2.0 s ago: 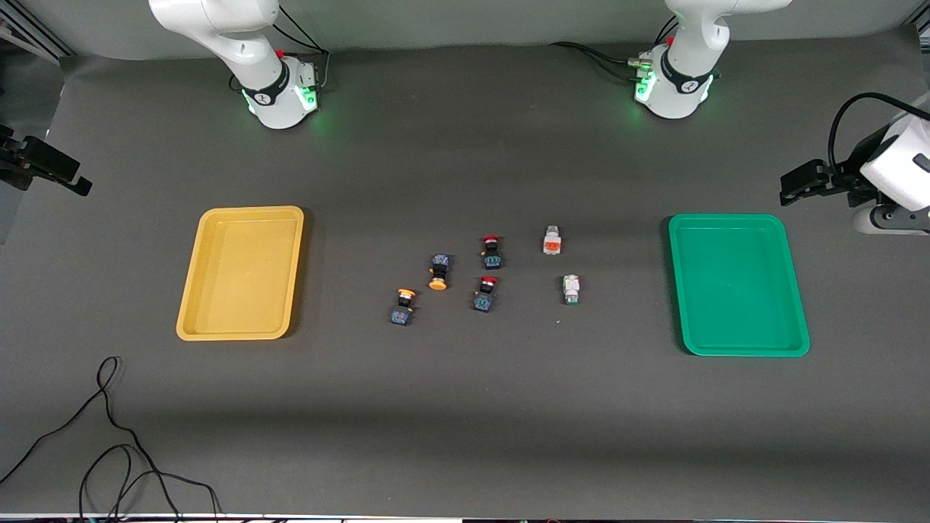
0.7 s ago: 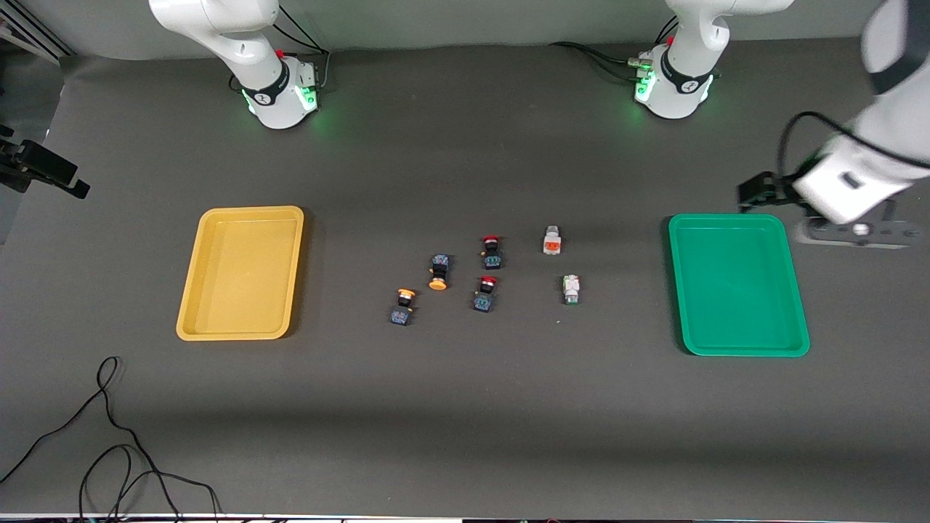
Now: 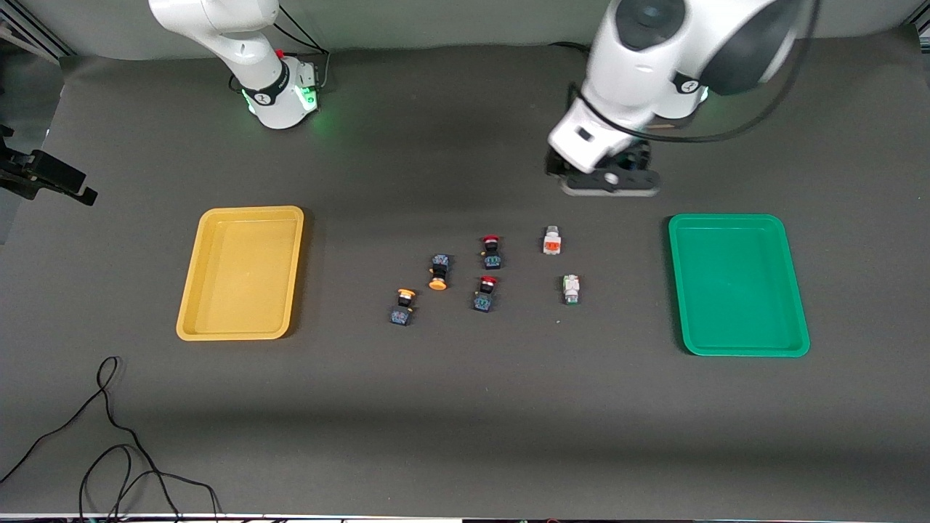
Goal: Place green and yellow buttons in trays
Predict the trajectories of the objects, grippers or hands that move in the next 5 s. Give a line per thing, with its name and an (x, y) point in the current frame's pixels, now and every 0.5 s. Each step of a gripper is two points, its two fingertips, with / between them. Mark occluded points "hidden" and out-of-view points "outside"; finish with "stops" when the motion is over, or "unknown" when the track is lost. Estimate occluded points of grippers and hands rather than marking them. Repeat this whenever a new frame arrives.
white button with orange block: (552, 241) (552, 241) hidden hidden hidden hidden hidden (735, 266) (717, 279) stops
black button with yellow cap: (403, 307) (403, 307) (403, 307) (403, 307) (403, 307) (403, 307) (404, 307) (406, 308) (364, 299) (263, 273) (221, 276)
robot's left gripper: (563, 181)/(615, 181) (543, 181)/(592, 181) (537, 215)/(576, 214) (531, 234)/(568, 234) (540, 245)/(561, 245) (546, 254)/(563, 253) (631, 252)/(650, 250) (733, 267)/(753, 265) (707, 288)/(724, 287) (723, 292)/(766, 291) (774, 279)/(828, 279)
robot's right gripper: (39, 195)/(92, 200) (47, 186)/(101, 191) (130, 206)/(184, 209) (263, 263)/(311, 270) (333, 299)/(374, 310) (378, 308)/(415, 317) (381, 312)/(415, 320) (390, 317)/(406, 320) (359, 316)/(376, 320) (249, 284)/(269, 287) (194, 286)/(213, 286)

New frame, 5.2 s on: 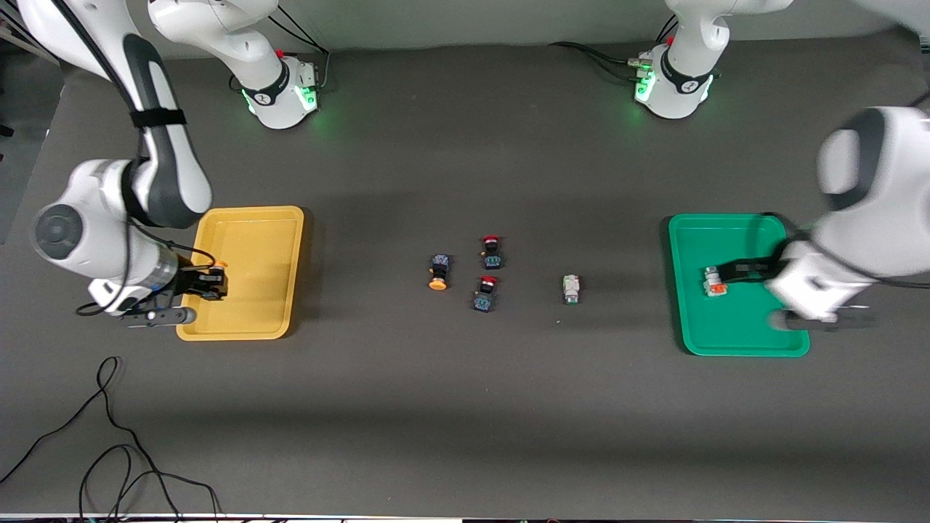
white button with green cap: (571, 289) (571, 289) hidden hidden hidden hidden (769, 275) (802, 283) (770, 288) (757, 289) (754, 289)
black button with yellow cap: (212, 282) (237, 278) (253, 282) stops
black button with yellow cap: (439, 272) (439, 272) (439, 272) (439, 272) (439, 272) (439, 272) (439, 272) hidden (443, 273) (407, 271) (338, 268)
robot's left gripper: (725, 279)/(777, 277) (579, 264)/(628, 259) (551, 275)/(591, 272) (545, 284)/(580, 282) (559, 288)/(572, 287) (592, 282)/(607, 279) (713, 268)/(729, 265) (788, 278)/(804, 276) (748, 285)/(761, 284) (762, 283)/(799, 283) (819, 260)/(870, 260)
robot's right gripper: (204, 293)/(222, 292) (228, 287)/(245, 286) (248, 292)/(264, 291) (239, 292)/(270, 290) (221, 276)/(262, 275) (308, 273)/(351, 278) (393, 284)/(434, 291) (421, 287)/(458, 293) (427, 277)/(456, 281) (433, 278)/(437, 279) (339, 277)/(343, 277)

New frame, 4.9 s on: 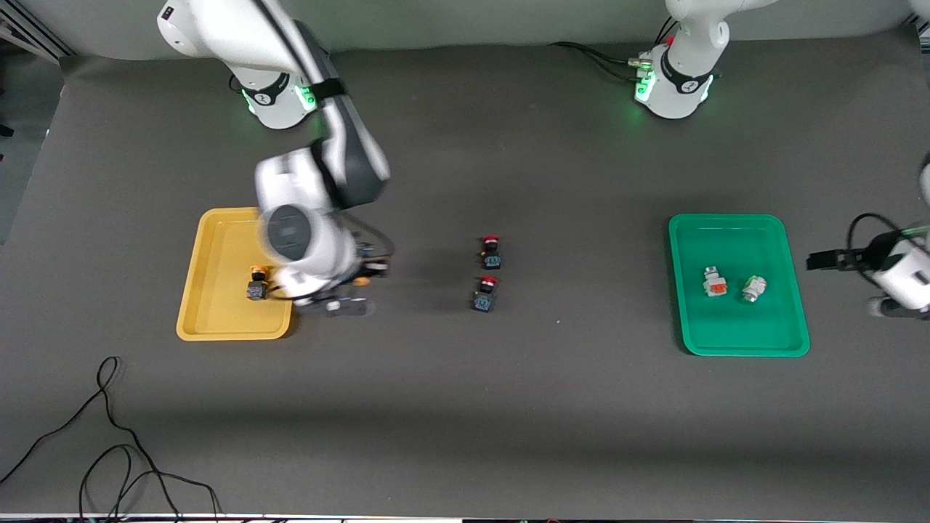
black button with yellow cap: (362, 267) (228, 269) (210, 272) (217, 275) (227, 288) stops
robot's left gripper: (809, 265)/(858, 266) (837, 238)/(892, 239) (799, 208)/(860, 211) (779, 202)/(840, 207) (774, 202)/(836, 207) (770, 203)/(831, 206) stops
robot's right gripper: (364, 273)/(368, 274) (233, 281)/(237, 281) (203, 278)/(207, 277) (227, 284)/(230, 283) (218, 294)/(238, 289) (191, 295)/(226, 286) (116, 280)/(152, 269) (46, 235)/(89, 226) (41, 215)/(89, 210) (33, 218)/(79, 217) (30, 207)/(79, 205)

